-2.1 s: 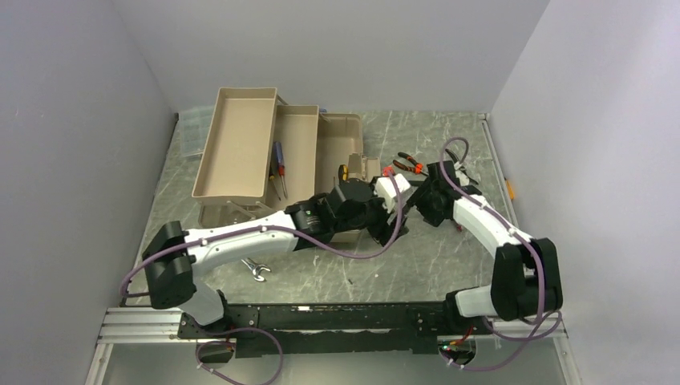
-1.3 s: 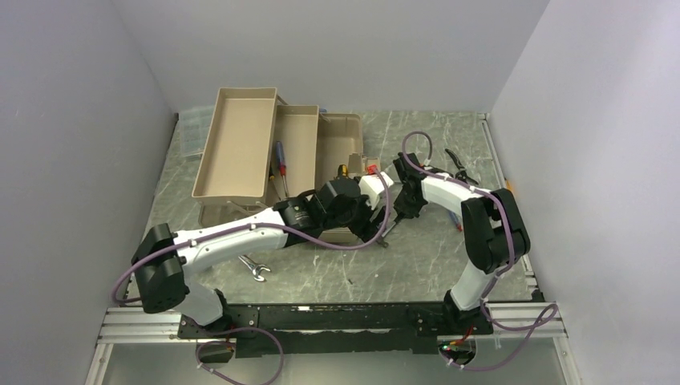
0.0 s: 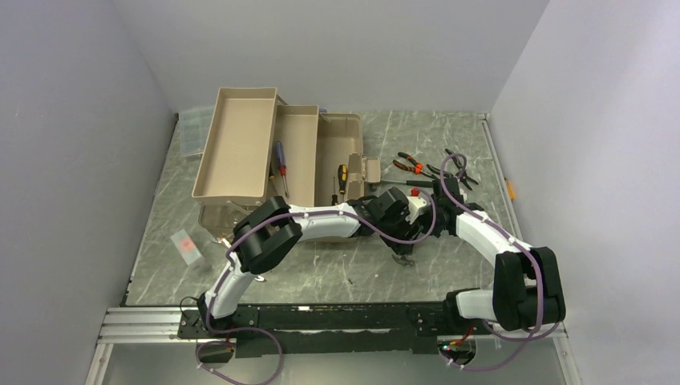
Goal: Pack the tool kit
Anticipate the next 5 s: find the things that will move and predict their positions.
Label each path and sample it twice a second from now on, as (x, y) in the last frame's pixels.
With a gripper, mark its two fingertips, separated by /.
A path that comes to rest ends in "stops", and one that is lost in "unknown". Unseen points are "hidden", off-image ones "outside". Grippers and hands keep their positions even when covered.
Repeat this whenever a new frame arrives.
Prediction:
robot's left gripper: (400, 240)/(411, 252) (402, 247)/(412, 256) (406, 244)/(415, 251) (406, 244)/(416, 250) (399, 245)/(411, 250) (407, 250)/(416, 253) (409, 250)/(417, 253) (410, 247)/(420, 250) (412, 245)/(419, 247) (409, 231)/(418, 233) (400, 223)/(411, 225)
robot's right gripper: (416, 226)/(416, 226) (417, 227)/(417, 227) (427, 218)/(434, 224) (420, 234)/(430, 244) (411, 234)/(419, 243) (407, 233)/(413, 242) (408, 235)/(413, 243) (412, 235)/(416, 242) (414, 235)/(417, 241) (422, 230)/(430, 240) (428, 249)/(428, 249)

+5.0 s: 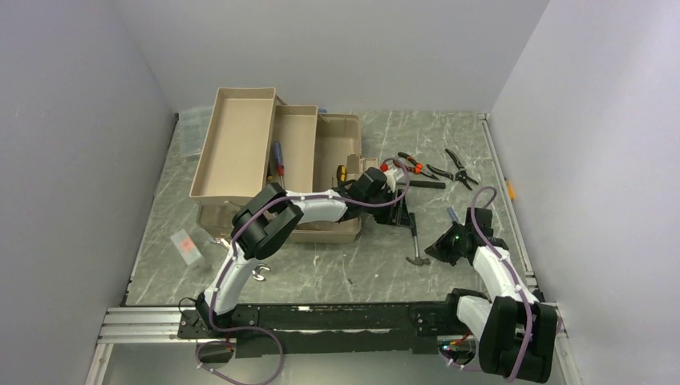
robot's left gripper: (400, 224)/(411, 225) (401, 234)/(412, 236) (404, 237)/(415, 238) (401, 243)/(413, 244) (400, 249)/(408, 250) (402, 251)/(408, 251) (404, 251)/(410, 252) (406, 251)/(409, 251) stops
robot's right gripper: (427, 250)/(427, 250) (414, 250)/(414, 250) (408, 250)/(408, 250) (404, 249)/(404, 249) (404, 251)/(404, 251) (403, 250)/(403, 251) (404, 250)/(404, 250) (405, 251)/(405, 251) (412, 254)/(412, 254) (417, 250)/(422, 255) (417, 242)/(424, 251)

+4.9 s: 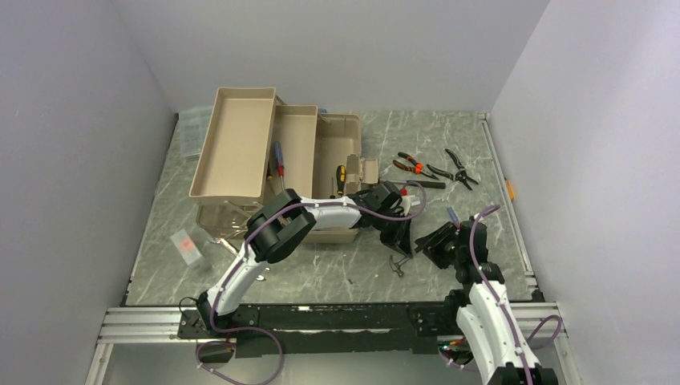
small claw hammer: (412, 251) (411, 253) (412, 253) (412, 253) (415, 250) (420, 211) (363, 184) (274, 154) (229, 147) (219, 153) (219, 153)
robot's left gripper: (408, 255)/(410, 255) (407, 257)/(408, 257) (407, 257)/(408, 258) (402, 256)/(408, 258) (401, 233)/(414, 240) (359, 179)/(376, 190) (264, 167)/(299, 177) (195, 167)/(237, 167) (177, 172)/(220, 168) (195, 172)/(237, 174) (225, 174)/(262, 186)
robot's right gripper: (418, 241)/(425, 250) (414, 241)/(421, 252) (415, 245)/(418, 250) (417, 246)/(417, 247) (423, 242)/(423, 242) (428, 203)/(429, 203) (366, 169)/(367, 169) (275, 137)/(275, 137) (233, 129)/(248, 133) (281, 124)/(300, 129) (387, 144)/(408, 153)

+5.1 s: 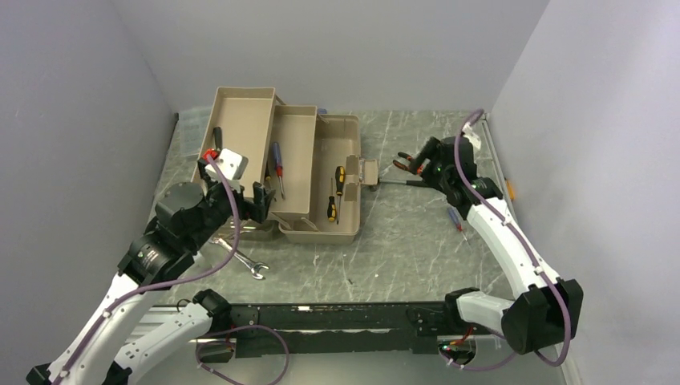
blue and red screwdriver: (457, 222) (457, 222) (448, 219) (434, 214) (420, 209) (399, 198) (387, 190) (381, 190) hidden hidden (289, 183)
robot's left gripper: (241, 172)/(274, 188) (295, 194)/(318, 218) (293, 201)/(314, 228) (288, 199)/(311, 226) (320, 205)/(340, 228) (361, 205)/(376, 221) (380, 197)/(391, 207) (386, 200)/(386, 201) (314, 166)/(315, 166) (277, 162)/(304, 167) (285, 166)/(312, 186)
robot's right gripper: (412, 165)/(433, 178) (444, 199)/(463, 210) (447, 212)/(462, 216) (448, 216)/(449, 216) (433, 199)/(434, 199) (393, 185)/(393, 185) (388, 182)/(388, 182) (387, 182)/(388, 182) (393, 178)/(407, 183) (401, 183)/(419, 195) (430, 176)/(449, 191)

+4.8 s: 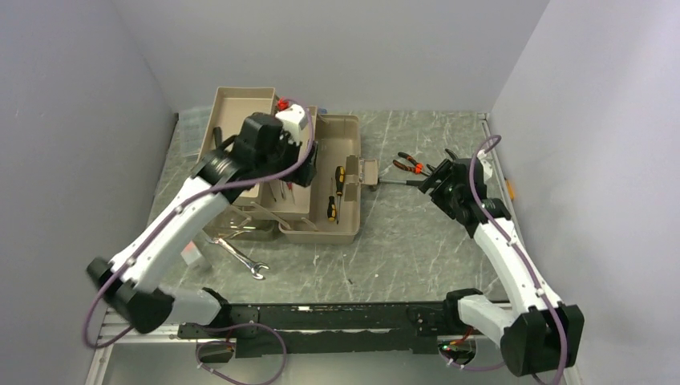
long black-handled claw hammer: (407, 184) (407, 184) (407, 184) (407, 184) (403, 203) (394, 212) (389, 220) (388, 225) (393, 231) (401, 236) (402, 238)
robot's left gripper: (288, 160)/(315, 171) (285, 170)/(310, 194) (288, 174)/(313, 199) (288, 173)/(313, 198) (287, 173)/(311, 198) (287, 173)/(312, 199) (301, 186)/(325, 203) (349, 209)/(371, 217) (376, 236)/(404, 233) (378, 228)/(406, 219) (383, 237)/(411, 226)
robot's right gripper: (422, 185)/(440, 201) (422, 165)/(445, 173) (408, 161)/(429, 164) (402, 178)/(421, 181) (393, 204)/(412, 206) (396, 222)/(406, 222) (396, 234)/(397, 234) (393, 238)/(395, 238) (395, 241)/(396, 242) (404, 247)/(405, 248) (408, 248)/(409, 249)

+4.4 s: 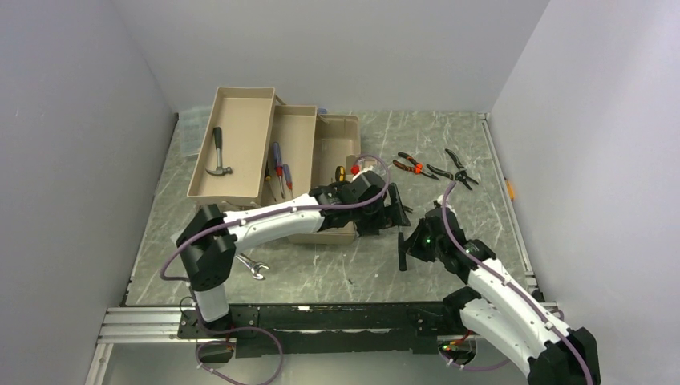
long black-handled claw hammer: (401, 236) (402, 238) (404, 239) (404, 240) (401, 235) (403, 208) (340, 160) (274, 137) (239, 138) (249, 145) (252, 148)
robot's left gripper: (379, 231)/(408, 222) (382, 234)/(410, 223) (389, 252)/(413, 244) (407, 250)/(411, 249) (399, 247)/(403, 246) (406, 213)/(411, 213) (340, 167)/(345, 167) (269, 151)/(275, 151) (237, 142)/(242, 141) (248, 155)/(253, 154) (251, 157)/(256, 156)
robot's right gripper: (404, 247)/(405, 247) (407, 248)/(409, 249) (409, 249)/(410, 250) (403, 249)/(413, 253) (415, 228)/(433, 238) (432, 221)/(449, 234) (431, 219)/(448, 232) (426, 217)/(443, 230) (423, 219)/(439, 231) stops

